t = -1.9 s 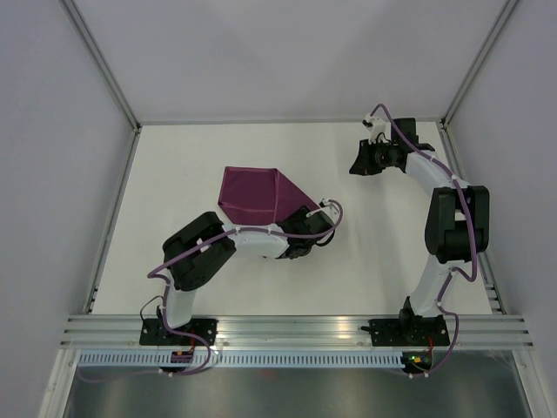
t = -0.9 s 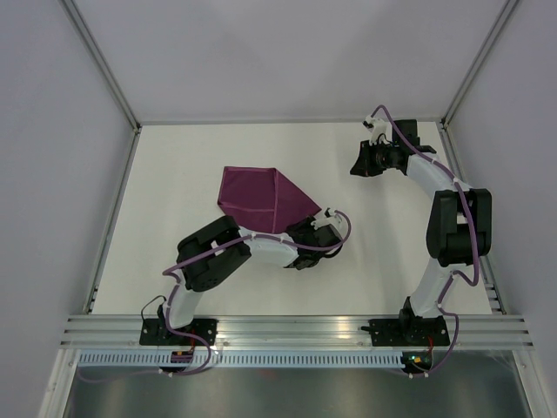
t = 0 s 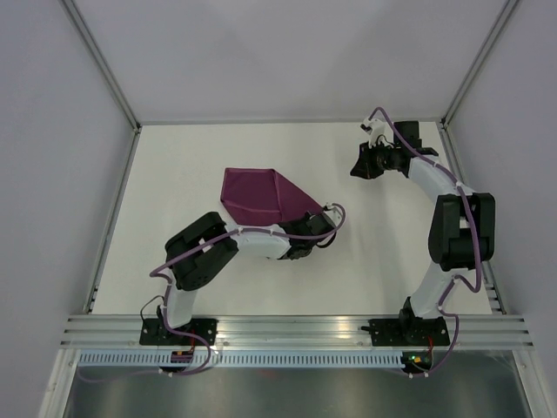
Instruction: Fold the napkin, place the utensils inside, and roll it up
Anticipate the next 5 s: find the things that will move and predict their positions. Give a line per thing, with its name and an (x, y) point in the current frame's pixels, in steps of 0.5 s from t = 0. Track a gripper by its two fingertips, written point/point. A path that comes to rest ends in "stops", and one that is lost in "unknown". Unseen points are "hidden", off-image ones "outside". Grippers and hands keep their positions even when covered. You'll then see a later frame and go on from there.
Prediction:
maroon cloth napkin: (268, 206) (278, 216) (278, 216) (276, 217) (275, 219) (275, 221) (271, 224) stops
robot's left gripper: (296, 232)/(296, 232) (302, 244)/(302, 244) (298, 245)/(298, 245) (296, 246)/(296, 246) (295, 250)/(295, 250) (294, 254)/(294, 254) (293, 256)/(293, 256) (286, 253)/(292, 257) (273, 237)/(282, 243) (230, 212)/(246, 213) (213, 198)/(230, 199)
robot's right gripper: (352, 172)/(353, 171) (352, 177)/(354, 175) (345, 211)/(347, 205) (321, 249)/(321, 231) (306, 256)/(303, 235) (300, 252)/(296, 239) (295, 252)/(294, 249) (294, 250)/(294, 250) (293, 252)/(293, 252) (288, 255)/(288, 255) (290, 245)/(290, 245)

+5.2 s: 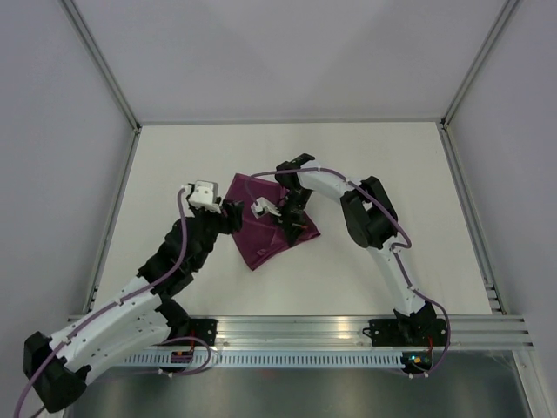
maroon cloth napkin: (267, 220) (267, 220) (266, 220) (266, 220) (266, 221) (266, 221) (266, 223) (268, 227) (273, 233) (278, 239) (280, 242)
robot's left gripper: (222, 197)/(243, 201) (272, 219)/(288, 235) (281, 237)/(293, 256) (276, 233)/(287, 250) (279, 238)/(289, 254) (279, 240)/(286, 250) (285, 248)/(285, 248) (287, 249)/(287, 249) (295, 260)/(295, 260) (299, 266)/(299, 266) (302, 269)/(302, 269)
robot's right gripper: (289, 245)/(289, 245) (288, 248)/(288, 248) (288, 249)/(288, 249) (288, 249)/(288, 249) (288, 249)/(288, 249) (288, 249)/(288, 249) (289, 249)/(289, 248) (294, 234)/(294, 227) (324, 220)/(327, 210) (320, 254)/(318, 239) (311, 277)/(306, 261)

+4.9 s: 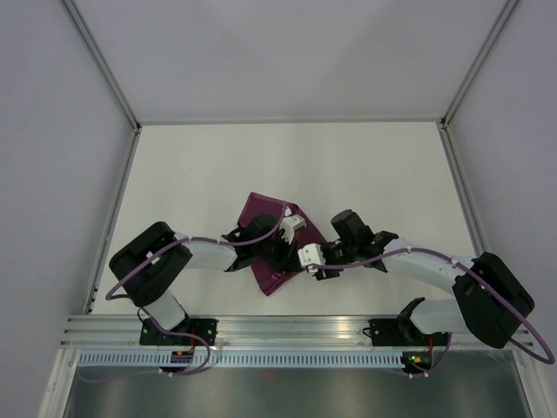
maroon cloth napkin: (279, 242) (281, 243) (281, 243) (275, 244) (273, 245) (271, 243) (272, 246) (282, 254) stops
robot's left gripper: (301, 269)/(301, 269) (304, 271)/(304, 271) (304, 271)/(304, 271) (301, 270)/(301, 270) (288, 264)/(295, 268) (244, 229)/(258, 229) (212, 217)/(227, 215) (259, 228)/(275, 237) (289, 261)/(301, 278) (291, 276)/(301, 293) (293, 274)/(301, 287)
robot's right gripper: (312, 275)/(307, 259) (305, 275)/(301, 261) (306, 274)/(302, 265) (302, 269)/(301, 267) (299, 269)/(299, 268) (293, 270)/(292, 269) (292, 273)/(292, 272) (300, 283)/(300, 282) stops

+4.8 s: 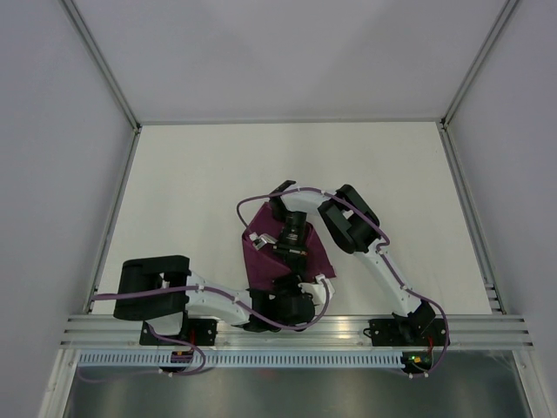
robot's left gripper: (292, 274)/(301, 289) (296, 281)/(297, 282) (296, 280)/(297, 281) (298, 280)/(298, 280) (301, 281)/(301, 281) (308, 286)/(308, 286) (308, 287)/(308, 287) (308, 287)/(308, 287) (309, 287)/(309, 287) (308, 288)/(308, 288) (290, 279)/(298, 283)
robot's right gripper: (299, 282)/(299, 281) (298, 281)/(298, 280) (297, 278)/(298, 276) (299, 241)/(299, 236) (323, 232)/(323, 220) (320, 273)/(314, 259) (317, 291)/(311, 278) (315, 292)/(309, 280) (313, 294)/(307, 282) (311, 289)/(309, 285) (303, 286)/(301, 282)

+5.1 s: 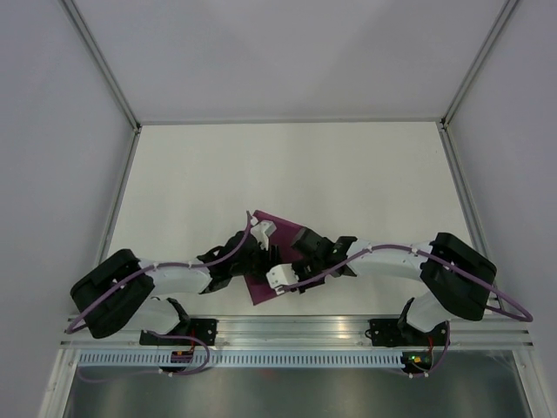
maroon cloth napkin: (281, 259) (279, 244) (280, 228) (284, 227) (286, 227) (288, 228) (289, 228) (287, 227) (288, 228) (292, 231) (295, 234)
robot's left gripper: (279, 271)/(289, 274) (239, 234)/(253, 232) (230, 208)/(247, 210) (284, 230)/(296, 245) (293, 243)/(302, 260) (293, 242)/(300, 258) (301, 250)/(303, 254) (302, 248)/(304, 252) (302, 248)/(304, 252) (307, 251)/(309, 254) (309, 255)/(311, 257)
robot's right gripper: (300, 284)/(299, 281) (295, 267)/(295, 264) (295, 252)/(295, 251) (299, 252)/(299, 251) (301, 254)/(301, 252) (304, 255)/(303, 254) (307, 254)/(307, 253) (307, 237)/(308, 231) (323, 210)/(325, 200) (335, 239)/(335, 226) (324, 260)/(321, 245)

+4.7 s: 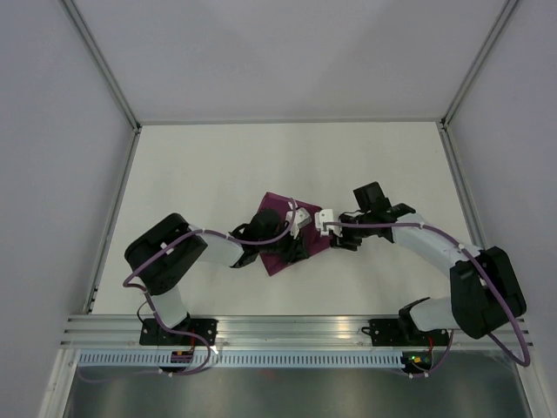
robot's left gripper: (307, 253)/(309, 255) (309, 256)/(311, 258) (308, 258)/(310, 260) (307, 259)/(309, 261) (291, 241)/(299, 247) (255, 228)/(274, 234) (273, 229)/(292, 248) (297, 229)/(307, 252) (301, 241)/(306, 255) (306, 248)/(306, 248) (306, 245)/(306, 245)
robot's right gripper: (332, 246)/(330, 231) (320, 261)/(316, 246) (317, 262)/(313, 249) (315, 255)/(314, 254) (312, 253)/(312, 252) (313, 247)/(313, 246) (312, 241)/(312, 241) (316, 248)/(316, 247) (317, 249)/(317, 249) (318, 249)/(318, 249) (316, 231)/(315, 223)

